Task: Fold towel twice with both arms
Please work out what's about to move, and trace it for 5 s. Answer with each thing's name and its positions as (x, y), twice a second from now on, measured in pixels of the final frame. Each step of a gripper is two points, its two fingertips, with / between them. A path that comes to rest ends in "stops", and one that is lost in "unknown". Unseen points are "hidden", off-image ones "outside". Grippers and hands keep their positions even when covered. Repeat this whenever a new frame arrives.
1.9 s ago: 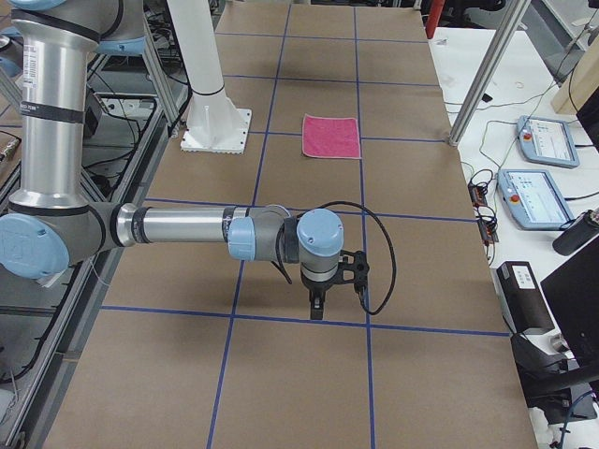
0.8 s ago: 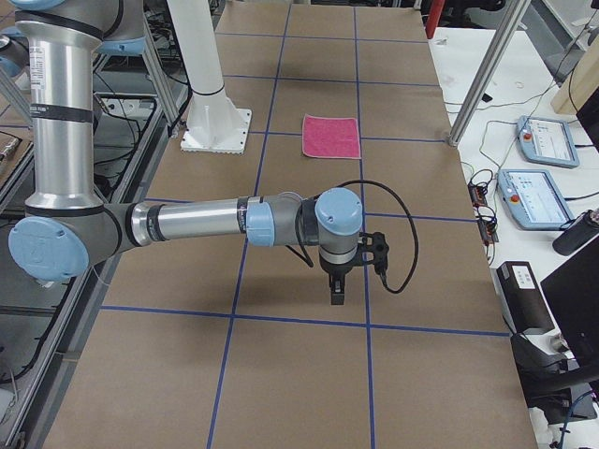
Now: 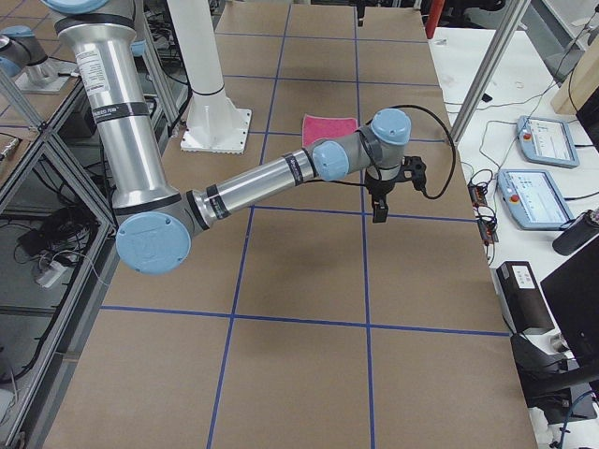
robot's left gripper: (357, 15)/(358, 22) (340, 58)/(344, 64) (323, 83)/(330, 87) (311, 96)/(318, 102) (309, 105)/(315, 110) (308, 109)/(313, 114) (305, 112)/(309, 116) stops
robot's right gripper: (372, 194)/(377, 220) (366, 174)/(366, 199) (352, 149)/(347, 172) (331, 141)/(325, 162) (321, 140)/(315, 160) (315, 138)/(310, 159) (311, 138)/(306, 158) (308, 138)/(303, 158) stops

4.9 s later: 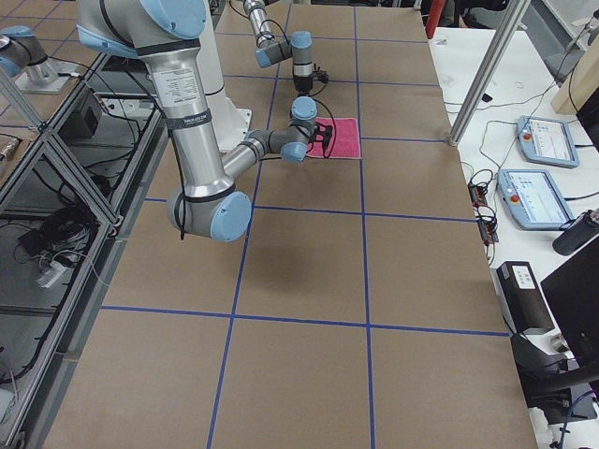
robot's left gripper: (305, 116)/(305, 116) (304, 116)/(305, 116) (305, 116)/(305, 116) (305, 116)/(305, 116) (305, 116)/(305, 116) (305, 116)/(305, 116) (305, 116)/(305, 116) (305, 116)/(305, 116) (305, 115)/(305, 116) (309, 113)/(309, 113) (323, 103)/(323, 103)
robot's right gripper: (306, 137)/(301, 155) (306, 139)/(302, 154) (303, 142)/(300, 152) (302, 144)/(300, 153) (303, 145)/(300, 154) (303, 147)/(300, 155) (303, 147)/(301, 156) (303, 147)/(301, 151) (302, 149)/(302, 149) (306, 145)/(306, 145) (317, 142)/(317, 142)

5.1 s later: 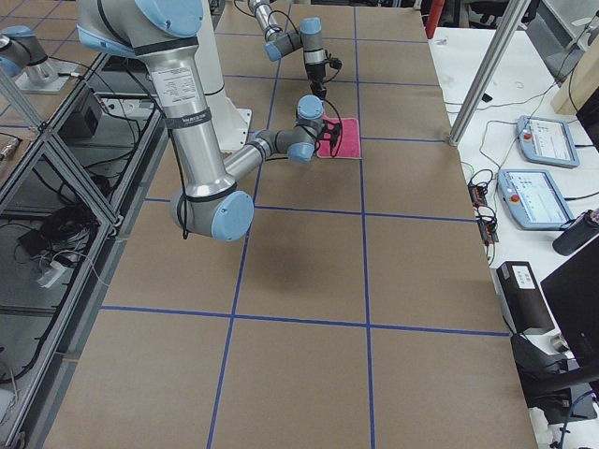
robot's left gripper: (325, 102)/(325, 102) (330, 105)/(330, 105) (337, 103)/(337, 103) (341, 107)/(341, 107) (342, 109)/(342, 109) (343, 110)/(343, 110) (344, 108)/(346, 109) (344, 101)/(353, 105) (344, 99)/(354, 103) (337, 104)/(350, 106) (334, 105)/(347, 107)
robot's right gripper: (319, 141)/(319, 141) (331, 138)/(331, 138) (345, 138)/(345, 138) (350, 140)/(350, 140) (351, 142)/(351, 142) (352, 144)/(352, 144) (354, 143)/(352, 148) (361, 128)/(354, 146) (362, 120)/(354, 141) (361, 119)/(354, 140) (350, 130)/(344, 150)

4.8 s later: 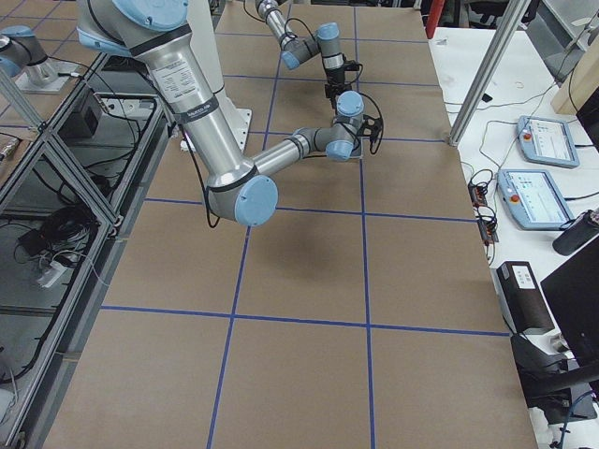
robot's right gripper: (357, 126)/(350, 146) (341, 136)/(334, 155) (338, 138)/(331, 157) (341, 140)/(333, 158) (343, 140)/(336, 158) (343, 141)/(337, 155) (344, 142)/(339, 155) (344, 148)/(343, 149) (346, 152)/(346, 152) (343, 158)/(343, 158) (328, 146)/(328, 146)

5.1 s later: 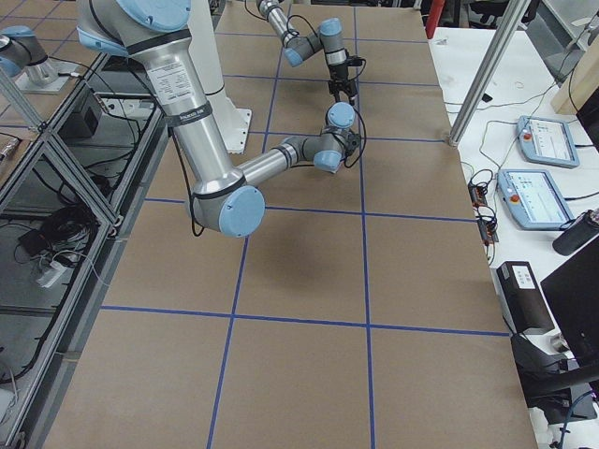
pink and grey towel: (340, 143) (327, 147) (319, 142) (311, 136) (306, 132) stops
robot's left gripper: (338, 101)/(350, 103) (340, 99)/(352, 101) (341, 98)/(353, 100) (341, 98)/(353, 100) (341, 97)/(353, 99) (338, 94)/(350, 95) (320, 97)/(332, 98) (291, 106)/(302, 108) (279, 111)/(289, 114) stops
robot's right gripper: (324, 143)/(324, 143) (306, 127)/(306, 128) (297, 119)/(297, 119) (290, 111)/(290, 111) (295, 106)/(289, 114) (319, 104)/(308, 122) (342, 108)/(332, 129) (358, 114)/(349, 135) stops

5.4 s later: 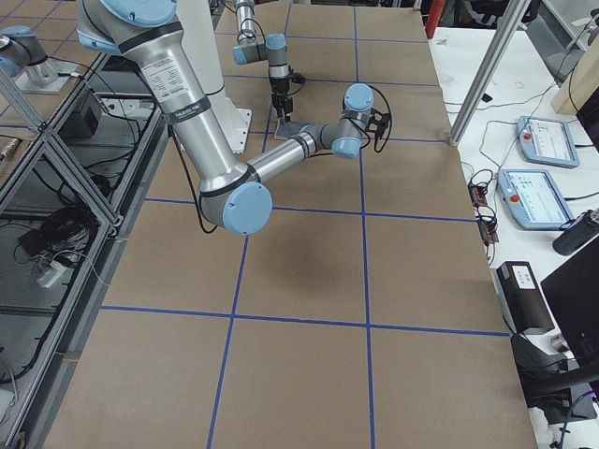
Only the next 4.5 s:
pink and grey towel: (305, 131) (305, 131) (305, 131) (305, 131) (305, 131) (309, 131) (313, 131) (317, 131) stops
robot's left gripper: (279, 116)/(286, 119) (281, 118)/(285, 119) (281, 118)/(284, 119) (282, 118)/(282, 118) (283, 117)/(283, 117) (297, 113)/(297, 113) (312, 113)/(312, 113) (322, 117)/(322, 117) (330, 119)/(330, 119) (336, 121)/(336, 121)

